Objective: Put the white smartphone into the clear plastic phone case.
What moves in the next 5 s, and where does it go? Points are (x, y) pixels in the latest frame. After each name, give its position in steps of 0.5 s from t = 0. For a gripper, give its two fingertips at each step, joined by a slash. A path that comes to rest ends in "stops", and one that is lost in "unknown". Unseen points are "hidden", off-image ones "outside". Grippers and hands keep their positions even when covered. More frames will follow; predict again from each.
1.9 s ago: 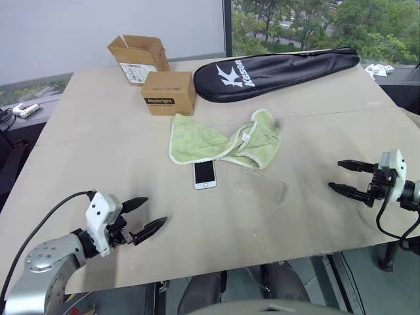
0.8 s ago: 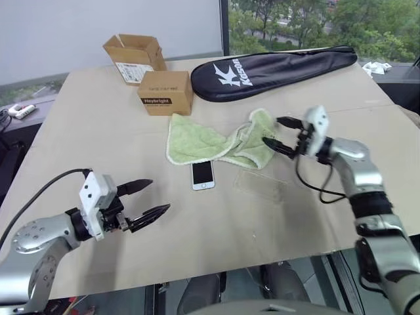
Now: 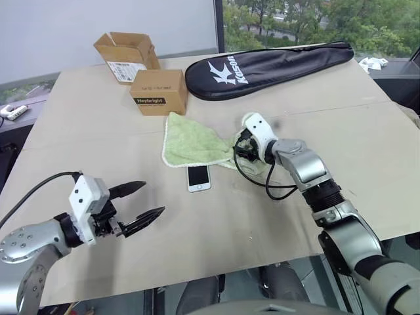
green towel: (219, 142) (219, 142) (267, 130) (315, 117) (327, 118) (326, 120) (331, 122) stops
clear plastic phone case: (255, 186) (255, 186) (255, 186) (255, 186) (255, 186) (255, 186) (260, 185) (262, 185) (263, 186) (264, 192) (264, 193)
left gripper: (146, 182)/(165, 207) (148, 179)/(167, 203) (163, 159)/(182, 185) (179, 139)/(198, 167) (180, 147)/(199, 173) (178, 164)/(197, 187) (175, 184)/(187, 214) (174, 188)/(184, 222) (174, 188)/(183, 223) (172, 182)/(182, 216) (169, 173)/(182, 203)
right gripper: (244, 135)/(233, 148) (241, 140)/(238, 144) (291, 114)/(288, 117) (341, 88)/(337, 89) (337, 98)/(328, 107) (300, 144)/(290, 167) (269, 177)/(263, 204) (267, 194)/(265, 203) (271, 197)/(271, 201) (274, 191)/(280, 209) (262, 169)/(262, 194)

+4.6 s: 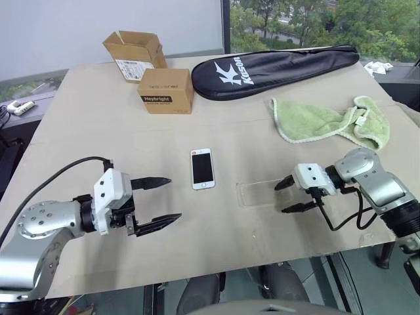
green towel: (332, 122) (332, 122) (332, 122) (332, 122) (332, 122) (332, 122) (332, 122) (334, 123) (340, 126) stops
white smartphone: (203, 169) (203, 169) (203, 169) (203, 169) (203, 169) (203, 169) (197, 171) (200, 155) (213, 118) (238, 102) (248, 98)
left gripper: (172, 180)/(182, 214) (168, 172)/(181, 200) (163, 163)/(180, 187) (182, 168)/(209, 175) (187, 169)/(215, 171) (189, 169)/(216, 169) (184, 170)/(210, 170) (189, 156)/(211, 152) (205, 122)/(221, 112) (230, 106)/(244, 94) (241, 102)/(253, 91)
right gripper: (274, 189)/(282, 211) (259, 164)/(258, 190) (243, 139)/(234, 168) (278, 153)/(270, 183) (305, 153)/(294, 182) (306, 152)/(294, 182) (305, 151)/(293, 182) (296, 147)/(282, 174) (275, 135)/(255, 154) (253, 126)/(226, 138) (260, 115)/(246, 119)

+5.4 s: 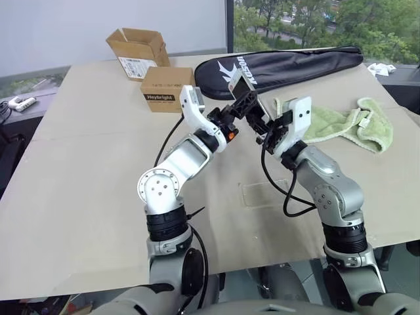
white smartphone: (250, 98) (276, 115) (286, 175) (283, 191) (280, 191) (276, 194) (275, 196) (274, 195) (274, 196) (275, 195) (279, 188)
left gripper: (241, 101)/(257, 93) (206, 117)/(230, 137) (212, 144)/(224, 177) (214, 155)/(223, 190) (214, 163)/(221, 199) (214, 165)/(220, 202) (213, 168)/(218, 204) (211, 172)/(213, 208) (211, 172)/(212, 209) (212, 171)/(213, 207) (214, 168)/(215, 206)
right gripper: (260, 112)/(249, 116) (281, 124)/(274, 129) (296, 180)/(292, 185) (295, 193)/(293, 199) (292, 192)/(290, 198) (284, 177)/(283, 192) (284, 169)/(283, 194) (288, 179)/(281, 205) (288, 188)/(278, 216) (290, 188)/(281, 214) (293, 178)/(289, 204)

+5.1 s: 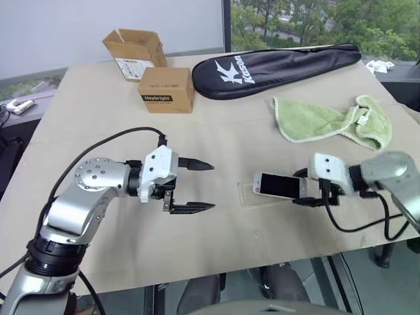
white smartphone: (280, 186) (282, 185) (280, 185) (276, 188) (273, 194) (272, 194) (272, 195) (273, 195) (274, 196) (267, 188) (261, 180)
clear plastic phone case: (265, 193) (265, 193) (265, 193) (267, 193) (267, 197) (268, 197) (268, 197) (267, 197) (268, 198) (264, 190) (260, 182)
left gripper: (215, 168)/(215, 205) (212, 169)/(213, 199) (242, 176)/(242, 178) (252, 185)/(252, 187) (255, 189)/(255, 191) (251, 194)/(251, 196) (243, 197)/(243, 199) (234, 198)/(234, 200) (229, 199)/(229, 201) (232, 186)/(232, 188) (236, 174)/(235, 176)
right gripper: (293, 175)/(292, 201) (289, 170)/(299, 194) (287, 171)/(297, 195) (284, 173)/(293, 198) (281, 178)/(290, 203) (280, 179)/(289, 203) (287, 183)/(293, 200) (297, 187)/(299, 196) (306, 192)/(305, 194) (295, 192)/(294, 194) (283, 192)/(283, 194)

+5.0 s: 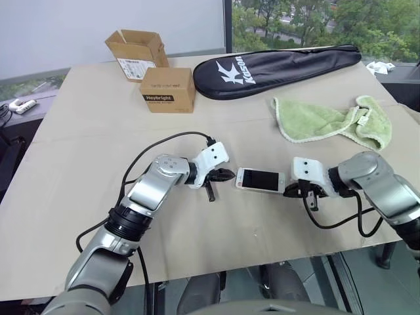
left gripper: (236, 174)/(235, 176) (241, 172)/(240, 174) (249, 170)/(248, 172) (237, 171)/(236, 173) (235, 176)/(234, 178) (234, 177)/(234, 179) (242, 175)/(242, 177) (250, 173)/(250, 175) (250, 177)/(249, 179) stops
right gripper: (283, 192)/(283, 194) (284, 183)/(284, 186) (283, 174)/(283, 177) (287, 184)/(287, 186) (283, 184)/(283, 186) (282, 183)/(282, 185) (280, 181)/(280, 183) (278, 178)/(278, 180) (277, 183)/(277, 185) stops

